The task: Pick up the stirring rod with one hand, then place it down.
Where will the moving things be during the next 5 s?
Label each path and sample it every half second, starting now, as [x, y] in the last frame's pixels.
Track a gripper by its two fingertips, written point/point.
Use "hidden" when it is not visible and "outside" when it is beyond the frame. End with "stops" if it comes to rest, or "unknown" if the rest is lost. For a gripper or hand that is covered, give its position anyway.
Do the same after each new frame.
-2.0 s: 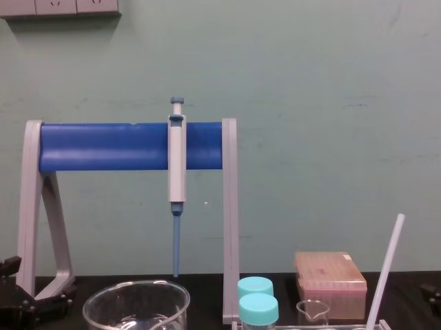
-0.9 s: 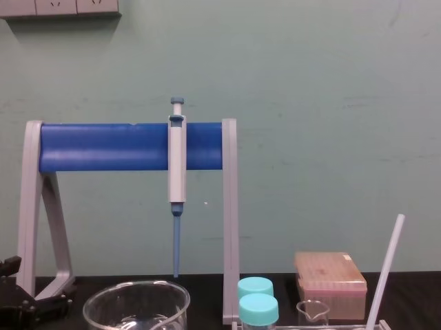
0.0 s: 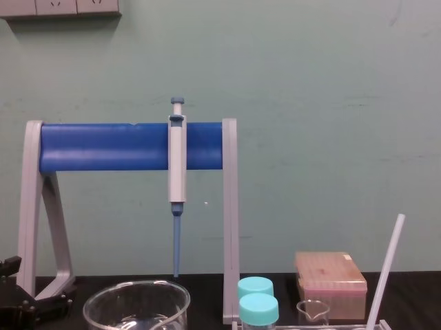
white stirring rod: [374, 313] [374, 313] [374, 313] [374, 314] [374, 314] [374, 314] [377, 305] [377, 272] [377, 240] [384, 195] [387, 175]
right gripper: outside outside [359, 239]/[380, 276] [361, 243]/[375, 271] [362, 247]/[371, 266] [364, 252]/[367, 261] [363, 245]/[366, 252] [357, 215]/[360, 222] [351, 186]/[354, 191] [356, 144]/[358, 148] [357, 125]/[359, 128]

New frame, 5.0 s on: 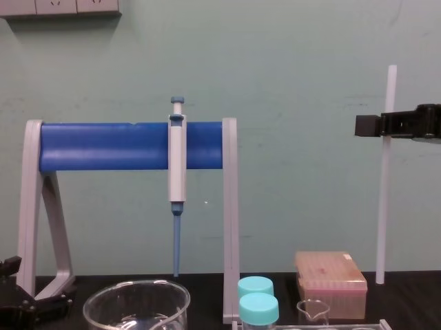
white stirring rod: [387, 175] [386, 176] [386, 177] [386, 177] [386, 177] [386, 177] [386, 184] [383, 212] [374, 232] [365, 248] [360, 267]
right gripper: [357, 125]/[359, 128] [357, 126]/[359, 129] [356, 127]/[359, 130] [356, 128]/[358, 131] [356, 128]/[358, 131] [356, 128]/[358, 131] [356, 134]/[358, 137] [354, 161]/[356, 164] [344, 179]/[346, 181] [336, 194]/[338, 196] [331, 212]/[333, 214]

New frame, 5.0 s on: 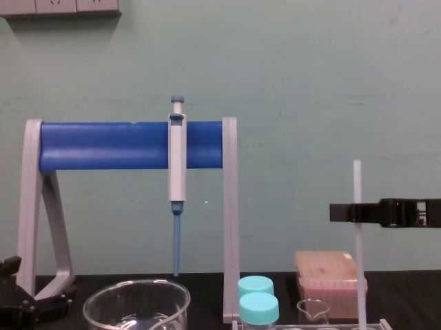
white stirring rod: [360, 267] [359, 282] [359, 294] [360, 298] [361, 298] [363, 302] [364, 312] [369, 313] stops
right gripper: [331, 212]/[333, 214] [330, 228]/[332, 231] [329, 240]/[331, 242] [330, 244]/[334, 246] [324, 242]/[339, 244] [320, 241]/[347, 243] [324, 238]/[351, 241] [345, 227]/[369, 230] [391, 224]/[411, 228] [427, 241]/[440, 247] [409, 278]/[418, 288]

